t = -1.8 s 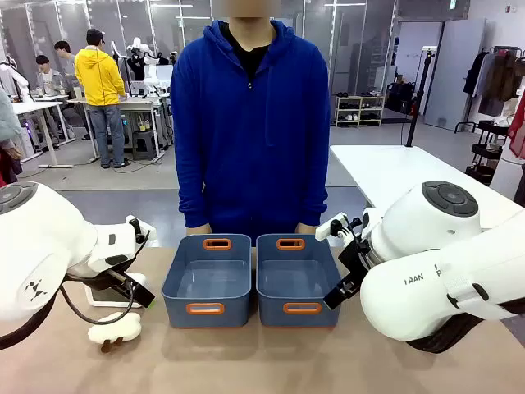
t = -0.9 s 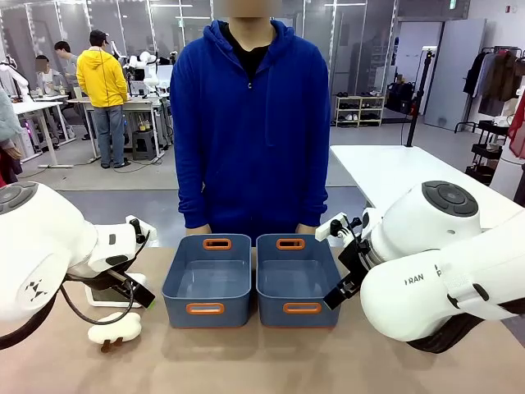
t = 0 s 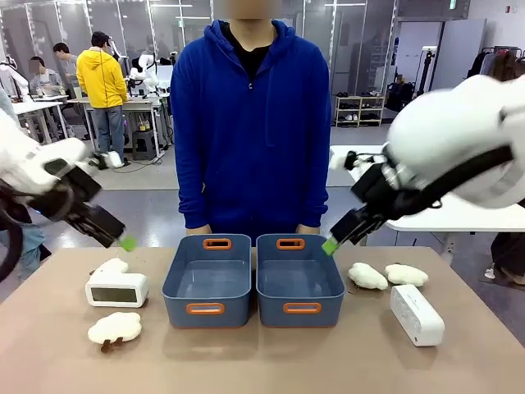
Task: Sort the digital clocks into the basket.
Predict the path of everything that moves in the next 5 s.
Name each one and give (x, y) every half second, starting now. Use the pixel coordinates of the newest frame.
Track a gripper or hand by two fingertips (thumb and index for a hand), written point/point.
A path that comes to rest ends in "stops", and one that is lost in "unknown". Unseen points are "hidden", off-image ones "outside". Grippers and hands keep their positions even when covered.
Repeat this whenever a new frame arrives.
white cloud plush toy: (110, 270) (110, 270) (110, 270) (94, 280) (90, 279) (129, 264) (194, 252) (213, 266) (217, 278) stops
hand on the left: (209, 242)/(202, 250) (209, 242)/(202, 250) (172, 241)/(164, 249) (132, 254)/(113, 262) (116, 264)/(91, 273) (141, 255)/(124, 266) (201, 240)/(189, 254) (222, 232)/(214, 242) (230, 231)/(225, 237) (235, 237)/(229, 243) (240, 243)/(233, 248)
hand on the right: (296, 240)/(302, 249) (296, 240)/(302, 249) (293, 239)/(298, 247) (288, 236)/(294, 245) (288, 233)/(293, 243) (296, 233)/(301, 242) (310, 235)/(316, 243) (314, 233)/(319, 241) (316, 233)/(321, 239) (322, 237)/(327, 242) (327, 241)/(333, 246)
robot's left gripper: (129, 245)/(110, 241) (46, 214)/(39, 234) outside outside stops
robot's right gripper: (353, 239)/(329, 244) (406, 224)/(395, 205) (473, 246)/(463, 220) (469, 247)/(458, 222) (470, 247)/(460, 222) (470, 248)/(460, 222) (471, 248)/(460, 222) (472, 250)/(459, 226) (465, 248)/(431, 240) (446, 287)/(409, 282) (436, 313)/(399, 309)

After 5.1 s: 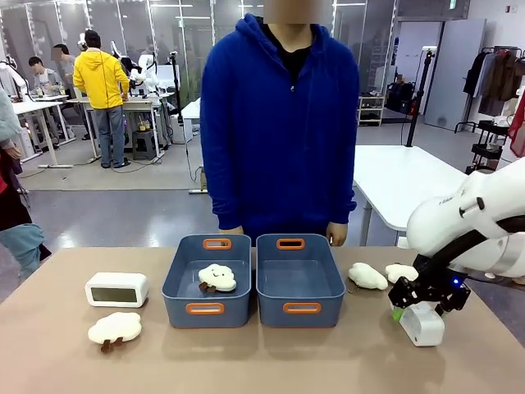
white digital clock: (417, 315) (416, 313) (431, 300) (463, 283) (506, 269) (486, 261) (467, 253) (367, 236) (321, 241) (313, 263) (313, 273)
white cloud plush toy: (367, 277) (367, 277) (366, 274) (337, 260) (267, 229) (245, 245) (223, 260) (218, 263) stops
hand on the left: (241, 244)/(234, 250) (246, 237)/(241, 244) (244, 234)/(239, 240) (234, 234)/(229, 241) (220, 237)/(213, 244) outside outside outside outside (220, 237)/(212, 244) (181, 239)/(173, 247)
hand on the right: (328, 241)/(334, 246) (338, 240)/(346, 245) (347, 249)/(356, 262) (328, 248)/(337, 269) (267, 220)/(272, 240) (284, 209)/(288, 226) (301, 198)/(304, 211) (305, 207)/(310, 216) outside outside outside
robot's right gripper: (435, 317)/(398, 313) (428, 318)/(402, 317) (431, 301)/(411, 299) (495, 285)/(478, 282) (523, 278)/(509, 271) (512, 276)/(498, 269) (484, 261)/(470, 258) (379, 236)/(363, 239) (328, 238)/(312, 242) (324, 265)/(308, 269) (330, 266)/(300, 272)

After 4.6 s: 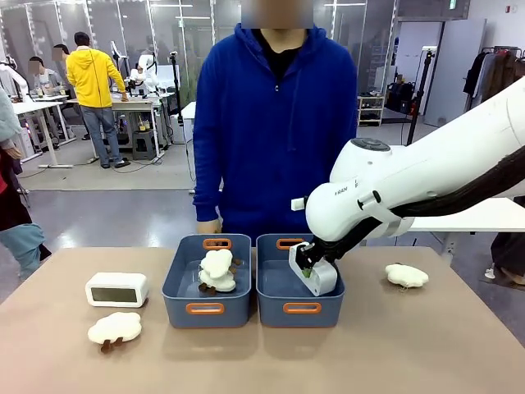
white digital clock: (313, 268) (313, 274) (314, 279) stops
white cloud plush toy: (218, 263) (218, 263) (218, 263) (218, 263) (218, 263) (218, 263) (218, 265) (224, 262) (233, 259) stops
white cloud plush toy: (115, 329) (115, 329) (115, 329) (113, 324) (112, 318) (179, 236) (219, 252) (226, 249) (236, 245) stops
hand on the left: (220, 237)/(212, 244) (172, 239)/(163, 248) (124, 242)/(114, 253) (120, 270)/(108, 288) (127, 305)/(113, 332) (188, 222)/(183, 243) (232, 256)/(216, 263) (237, 238)/(221, 242) (243, 218)/(233, 221) (249, 223)/(244, 231) outside
hand on the right: outside outside outside outside outside (303, 241)/(308, 249) (310, 239)/(315, 246) (321, 238)/(326, 245) (324, 239)/(329, 245) (322, 238)/(328, 245) (329, 239)/(334, 245)
robot's left gripper: outside outside outside outside outside outside outside outside (5, 219)/outside (65, 255)/(44, 236) (70, 255)/(51, 234)
robot's right gripper: (325, 267)/(307, 271) (329, 265)/(300, 272) (328, 264)/(298, 271) (328, 264)/(298, 271) (332, 242)/(301, 244) (403, 250)/(382, 232) (463, 269)/(446, 239) stops

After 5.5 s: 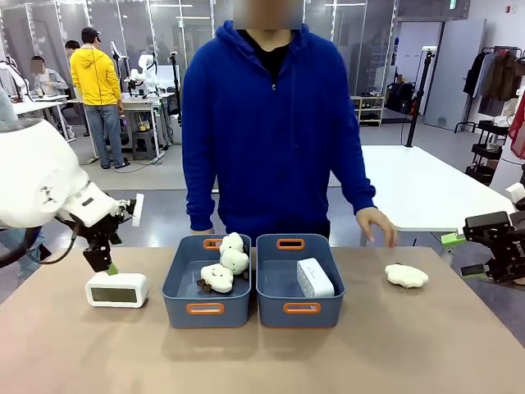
white digital clock: (116, 291) (116, 291) (115, 290) (114, 289) (97, 279) (65, 261) (103, 247) (189, 237) (245, 236) (277, 248) (284, 265)
white cloud plush toy: (406, 276) (407, 276) (347, 266) (272, 252) (223, 271) (211, 286) stops
hand on the left: (213, 243)/(206, 250) (229, 233)/(224, 240) (226, 230)/(220, 237) (217, 230)/(210, 236) (212, 229)/(205, 235) (208, 233)/(201, 239) outside outside outside (222, 241)/(215, 248) (219, 240)/(213, 247)
hand on the right: (372, 240)/(390, 247) (385, 268)/(406, 281) (332, 261)/(347, 276) (261, 246)/(270, 262) (216, 252)/(213, 272) (220, 232)/(214, 251) (307, 209)/(310, 218) (322, 214)/(326, 220) (317, 229)/(321, 235) (316, 243)/(323, 249) (314, 243)/(320, 249)
robot's left gripper: (110, 272)/(115, 242) (116, 283)/(128, 256) (117, 298)/(126, 279) (116, 299)/(120, 290) (103, 291)/(104, 280) (55, 265)/(53, 260) (109, 242)/(103, 237) (209, 234)/(192, 234) (262, 233)/(244, 232) (295, 249)/(275, 248) (303, 263)/(274, 262)

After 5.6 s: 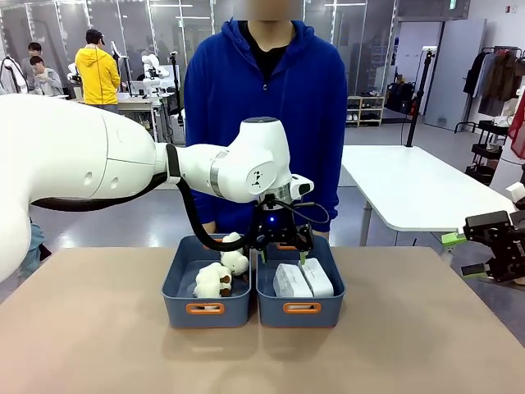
robot's left gripper: (302, 261)/(268, 259) (302, 263)/(268, 261) (301, 262)/(267, 260) (262, 222)/(230, 228) (220, 204)/(193, 219) (220, 204)/(193, 219) (207, 197)/(184, 216) (221, 208)/(195, 222) (197, 211)/(172, 225) (85, 243)/(72, 260) (32, 254)/(27, 275)

